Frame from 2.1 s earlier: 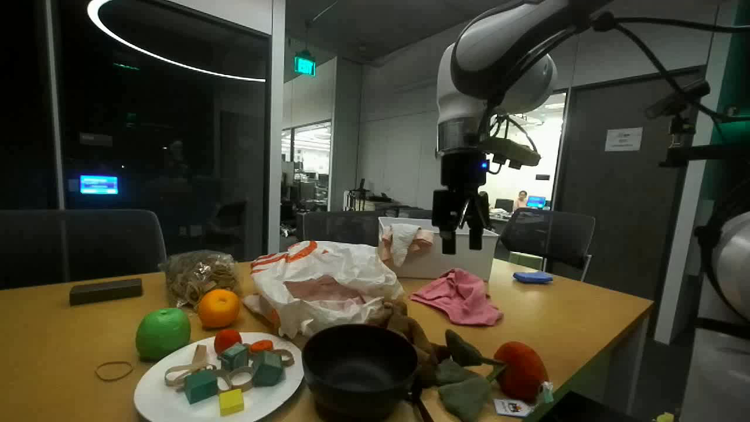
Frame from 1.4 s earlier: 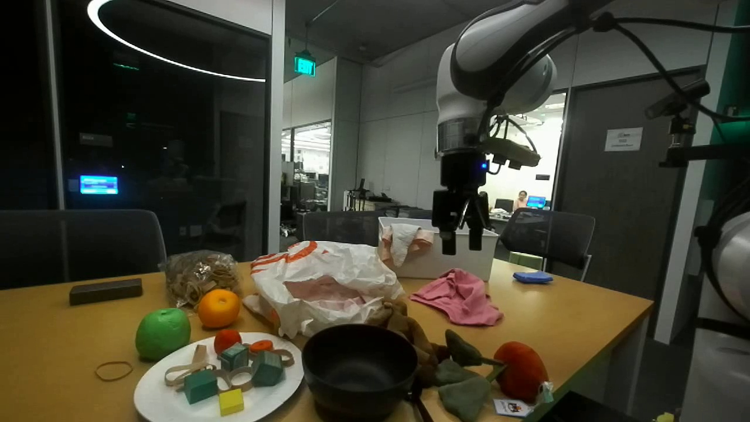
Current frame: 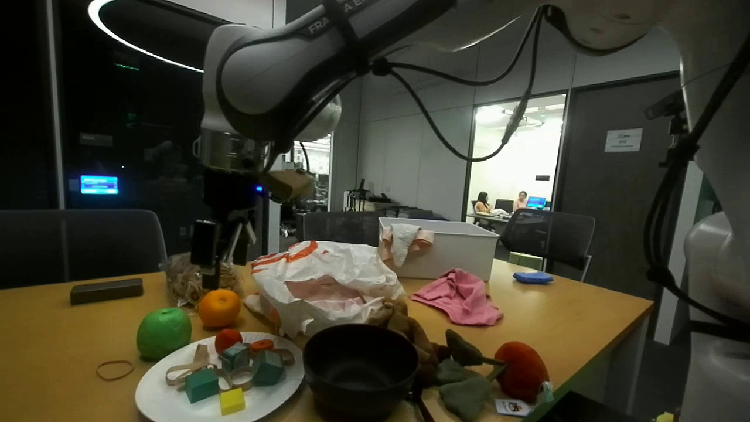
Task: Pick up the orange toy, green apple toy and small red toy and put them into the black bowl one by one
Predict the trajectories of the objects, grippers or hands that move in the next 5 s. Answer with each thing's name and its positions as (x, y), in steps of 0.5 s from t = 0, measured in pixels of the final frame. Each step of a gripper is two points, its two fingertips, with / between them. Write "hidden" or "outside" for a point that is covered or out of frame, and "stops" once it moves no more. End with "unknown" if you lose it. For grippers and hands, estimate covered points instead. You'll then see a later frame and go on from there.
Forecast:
green apple toy: (163, 334) (162, 333) (160, 332) (154, 327) (151, 325) (151, 325) (154, 321) (177, 291) (239, 228) (314, 228) (350, 269)
gripper: (239, 264)/(214, 287) (194, 282)/(162, 307) (164, 313)/(137, 346) (159, 303)/(143, 338) (138, 277)/(123, 311) (154, 292)/(145, 327) (154, 308)/(148, 341) (169, 276)/(161, 306) (245, 219)/(231, 234) (323, 227)/(307, 227) (357, 271)/(342, 275)

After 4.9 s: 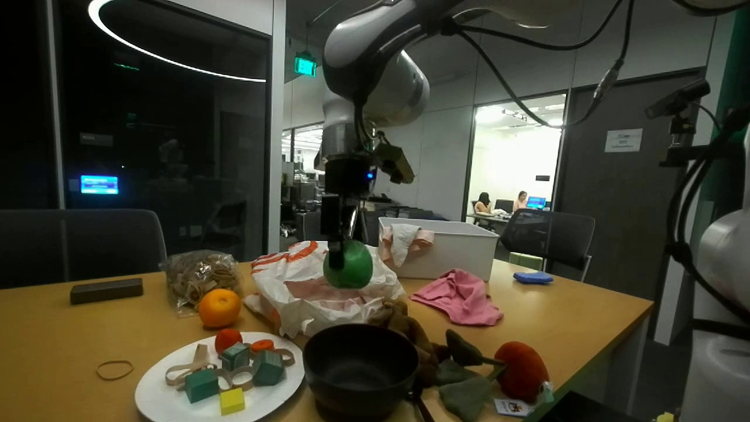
green apple toy: (348, 265) (361, 295) (374, 324) (384, 365) (361, 375) (373, 371) (367, 358) stops
orange fruit toy: (219, 308) (219, 308) (219, 308) (219, 308) (219, 308) (219, 308) (219, 308) (219, 308) (219, 308) (219, 303) (220, 291)
gripper: (355, 265)/(339, 268) (370, 297)/(357, 307) (376, 319)/(370, 332) (380, 328)/(379, 344) (368, 312)/(367, 326) (314, 257)/(307, 272) (254, 265)/(238, 288) (222, 269)/(203, 295) (231, 279)/(215, 305) (233, 286)/(218, 312) (231, 291)/(220, 312)

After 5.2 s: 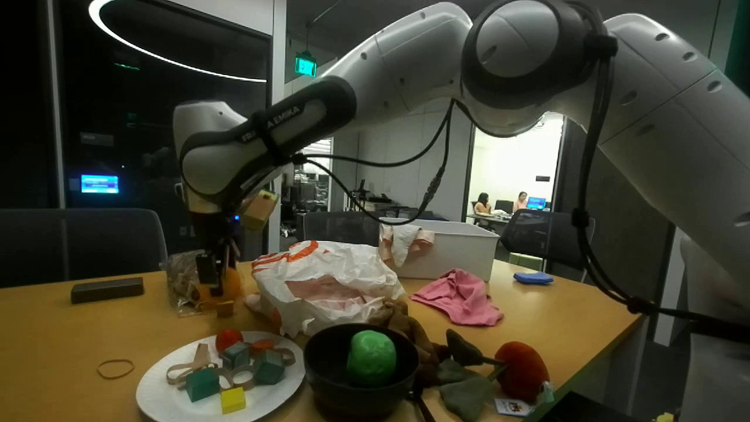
green apple toy: (371, 356) (371, 356) (370, 358) (370, 358) (364, 357) (356, 355) stops
orange fruit toy: (220, 286) (261, 230) (325, 237) (378, 299) (377, 311) (372, 318) (371, 345) (369, 377) (369, 383) stops
gripper: (230, 275)/(219, 295) (274, 224)/(258, 231) (338, 237)/(322, 236) (387, 291)/(379, 301) (388, 309)/(391, 326) (375, 307)/(380, 325) (378, 309)/(385, 330) (374, 305)/(380, 326) (342, 275)/(337, 292) (297, 286)/(267, 303) (242, 304)/(194, 324)

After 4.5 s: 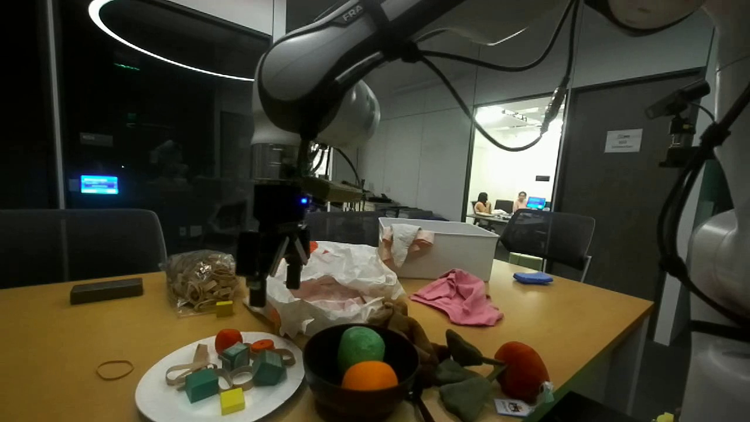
small red toy: (229, 341) (229, 341) (229, 341) (229, 341) (227, 334) (223, 322) (246, 309) (308, 297) (356, 300) (378, 337) (388, 379)
gripper: (293, 288)/(261, 305) (240, 305)/(193, 326) (245, 315)/(204, 338) (255, 316)/(218, 338) (247, 327)/(223, 342) (240, 327)/(221, 338) (235, 293)/(214, 299) (306, 272)/(289, 270) (370, 298)/(363, 303) (375, 310)/(370, 321) (375, 288)/(363, 299)

